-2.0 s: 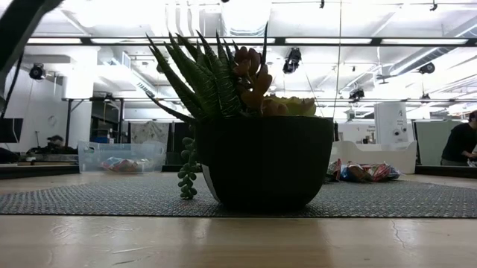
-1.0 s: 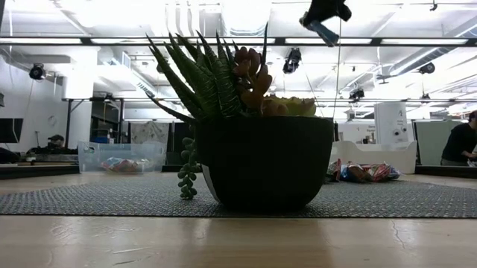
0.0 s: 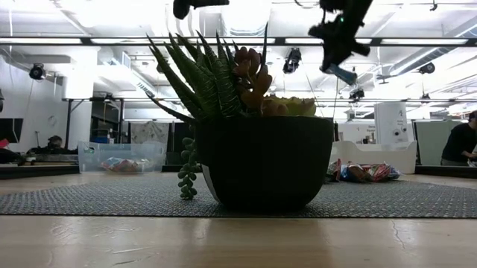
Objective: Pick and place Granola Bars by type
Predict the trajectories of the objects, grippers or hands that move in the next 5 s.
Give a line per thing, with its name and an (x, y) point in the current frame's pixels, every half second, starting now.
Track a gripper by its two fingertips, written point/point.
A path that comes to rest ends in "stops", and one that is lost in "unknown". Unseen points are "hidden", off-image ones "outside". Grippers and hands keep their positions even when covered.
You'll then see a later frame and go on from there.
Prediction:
blue granola bar: (343, 74) (359, 100) (362, 114) (365, 129) (367, 137) hidden hidden hidden hidden hidden hidden
robot's left gripper: (227, 1)/outside outside outside outside outside outside outside outside outside outside outside
robot's right gripper: (324, 72)/(327, 73) (344, 101)/(348, 101) (350, 111)/(354, 111) (351, 130)/(355, 131) (353, 142)/(357, 142) (351, 142)/(356, 142) (351, 145)/(361, 145) (348, 143)/(355, 143) (328, 103)/(328, 103) (328, 20)/(328, 20) outside

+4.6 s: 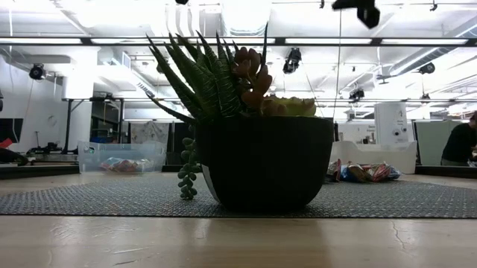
robot's right gripper: (332, 7)/(332, 7) outside outside outside (316, 1)/(316, 1) (318, 29)/(318, 29) (319, 29)/(319, 29) (321, 36)/(321, 36) (349, 86)/(350, 86) (344, 111)/(360, 111) (362, 136)/(386, 136)

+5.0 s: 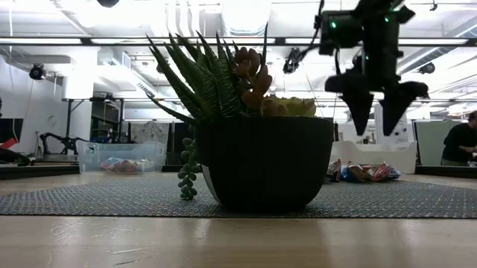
dark blue granola bar: (386, 172) (386, 172) (386, 172) (386, 172) (382, 171) (357, 144) (327, 110) (297, 76) hidden hidden hidden
robot's right gripper: (362, 136)/(386, 136) (360, 153)/(382, 153) (361, 170)/(381, 168) (369, 178)/(387, 175) (371, 178)/(381, 176) (373, 172)/(378, 171) (334, 118)/(338, 119) (288, 70)/(291, 72) (265, 88)/(268, 89) (254, 114)/(257, 116) (257, 123)/(260, 125)

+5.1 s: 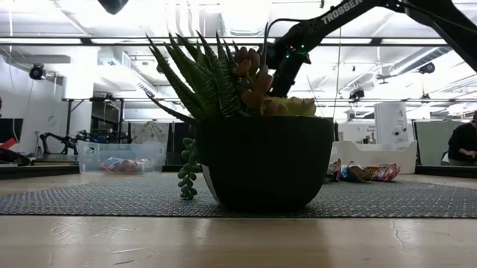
robot's right gripper: (258, 124)/(261, 125) (260, 126)/(263, 128) (254, 122)/(257, 124) (245, 117)/(248, 119) (249, 137)/(252, 139) (255, 142)/(259, 143) (261, 144)/(264, 145) (261, 144)/(264, 145) (258, 143)/(268, 146) (257, 143)/(269, 147) (257, 136)/(266, 140)

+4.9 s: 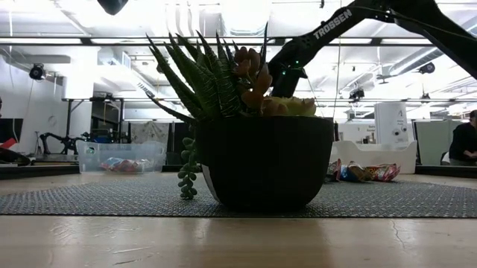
robot's right gripper: (257, 140)/(268, 144) (254, 106)/(260, 110) (258, 76)/(258, 76) (259, 42)/(259, 42) outside outside outside (372, 26)/(372, 26) (381, 67)/(381, 67) (379, 102)/(379, 102) (373, 123)/(373, 123)

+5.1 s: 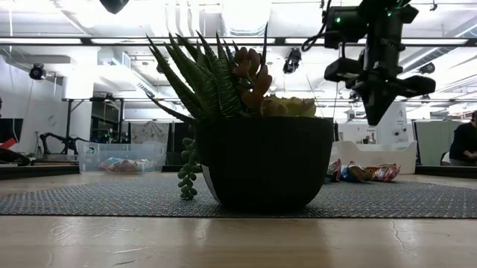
red Chewy granola bar: (383, 173) (383, 173) (383, 173) (383, 173) (383, 173) (383, 173) (383, 173) (384, 172) (391, 173) stops
robot's right gripper: (372, 125)/(372, 125) (360, 141)/(360, 141) (358, 152)/(358, 152) (353, 153)/(353, 153) (358, 158)/(358, 158) (355, 158)/(362, 159) (350, 162)/(371, 162) (355, 173)/(378, 173) (357, 175)/(377, 176) (363, 176)/(373, 177) (365, 176)/(370, 176)

